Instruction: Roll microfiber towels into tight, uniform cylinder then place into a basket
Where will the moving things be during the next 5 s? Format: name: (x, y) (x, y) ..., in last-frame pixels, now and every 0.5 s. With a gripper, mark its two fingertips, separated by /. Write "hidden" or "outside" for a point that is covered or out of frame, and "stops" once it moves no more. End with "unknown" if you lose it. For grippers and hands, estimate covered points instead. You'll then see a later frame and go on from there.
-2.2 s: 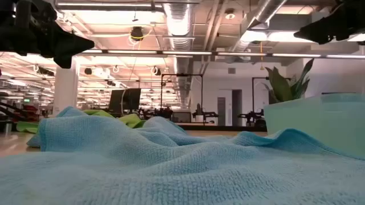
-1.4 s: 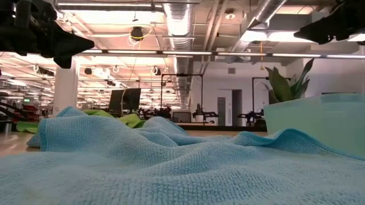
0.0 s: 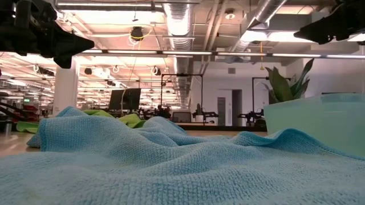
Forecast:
left gripper: (94, 44)/(93, 43) (93, 34)/(93, 37) (93, 24)/(94, 31) (92, 13)/(94, 24) (91, 46)/(93, 46) (89, 78)/(92, 68) (66, 107)/(71, 100) (52, 124)/(59, 120) (48, 133)/(56, 129) (47, 137)/(53, 133) (48, 137)/(51, 135)

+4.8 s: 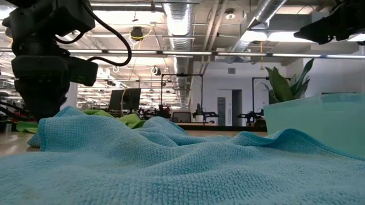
left gripper: (47, 137)/(51, 134) (53, 135)/(55, 134) (65, 133)/(67, 131) (78, 131)/(80, 130) (90, 129)/(93, 128) (104, 125)/(106, 124) stops
right gripper: (294, 35)/(295, 35) (294, 35)/(295, 35) (293, 29)/(295, 30) (292, 16)/(293, 16) (290, 3)/(292, 3) (274, 0)/(276, 0) (247, 4)/(250, 6) (223, 24)/(226, 32) (206, 39)/(208, 47) (195, 68)/(196, 74) (196, 92)/(198, 96)

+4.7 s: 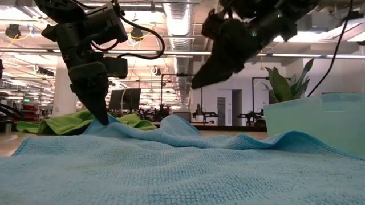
blue microfiber towel: (179, 161) (179, 161) (180, 161) (180, 161) (178, 158) (176, 154) (171, 148) (155, 128) (147, 114) (149, 115) (149, 125)
left gripper: (106, 125)/(108, 124) (107, 125)/(109, 123) (109, 124)/(111, 122) (111, 123)/(113, 121) (103, 106)/(105, 105) (95, 90)/(98, 88) (86, 70)/(90, 69) (75, 41)/(79, 40) (81, 31)/(85, 30) (100, 53)/(103, 52) (97, 73)/(101, 71)
right gripper: (192, 83)/(193, 88) (199, 98)/(201, 102) (206, 114)/(209, 116) (214, 129)/(217, 130) (214, 105)/(218, 106) (215, 81)/(218, 82) (215, 61)/(219, 63) outside outside (222, 44)/(226, 45) (219, 66)/(223, 67)

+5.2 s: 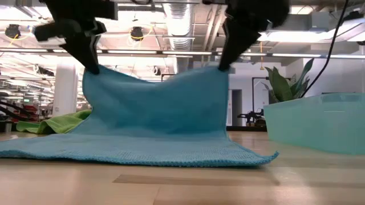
blue microfiber towel: (149, 126) (145, 124) (139, 125) (133, 126) (129, 128) (131, 136) (136, 143) (132, 147) stops
left gripper: (95, 74)/(99, 73) (76, 77)/(81, 75) (49, 87)/(54, 86) (22, 98)/(26, 96) (0, 106)/(5, 105) (0, 108)/(5, 106) (0, 108)/(12, 106) (13, 101)/(33, 104) (75, 100)/(87, 101) (136, 99)/(140, 98) (143, 131)/(147, 129)
right gripper: (218, 69)/(223, 71) (220, 71)/(225, 73) (228, 82)/(234, 84) (237, 92)/(243, 95) (245, 102)/(252, 105) (248, 113)/(256, 116) (249, 116)/(261, 118) (249, 117)/(271, 116) (247, 104)/(261, 104) (245, 90)/(252, 92) (239, 59)/(243, 61)

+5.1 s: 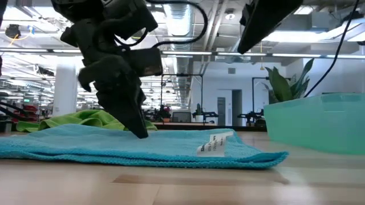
blue microfiber towel: (132, 147) (123, 141) (135, 149) (135, 149) (123, 144) (125, 141) (125, 141) (122, 151) (121, 154) (124, 156) (130, 161)
left gripper: (142, 138)/(147, 137) (145, 137)/(149, 135) (153, 122)/(160, 120) (180, 113)/(182, 111) (178, 138)/(182, 137) (157, 111)/(162, 110) (121, 134)/(133, 132) (150, 134)/(157, 132) (165, 110)/(169, 108) (167, 120)/(170, 119) (153, 115)/(156, 114)
right gripper: (238, 51)/(242, 54) (253, 61)/(257, 64) (267, 59)/(272, 61) (261, 61)/(265, 64) (259, 65)/(263, 68) (264, 64)/(268, 66) (263, 59)/(267, 61) (267, 55)/(271, 57) (273, 50)/(277, 53) (268, 51)/(273, 54) (267, 50)/(272, 52)

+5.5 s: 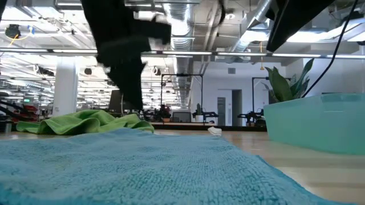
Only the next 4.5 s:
blue microfiber towel: (137, 167) (137, 167) (136, 165) (139, 156) (140, 150) stops
left gripper: (139, 110)/(143, 109) (155, 118)/(159, 117) (144, 140)/(151, 138) (145, 119)/(151, 118) (121, 103)/(131, 102) (58, 93)/(81, 93) (15, 124)/(65, 118) (11, 155)/(70, 138) (19, 165)/(68, 145) (20, 165)/(63, 147)
right gripper: (267, 49)/(272, 51) (261, 43)/(266, 46) (270, 34)/(275, 37) (272, 26)/(278, 28) (273, 20)/(279, 23) outside (230, 54)/(237, 60) (229, 91)/(247, 94) (234, 138)/(257, 147) (240, 161)/(259, 177)

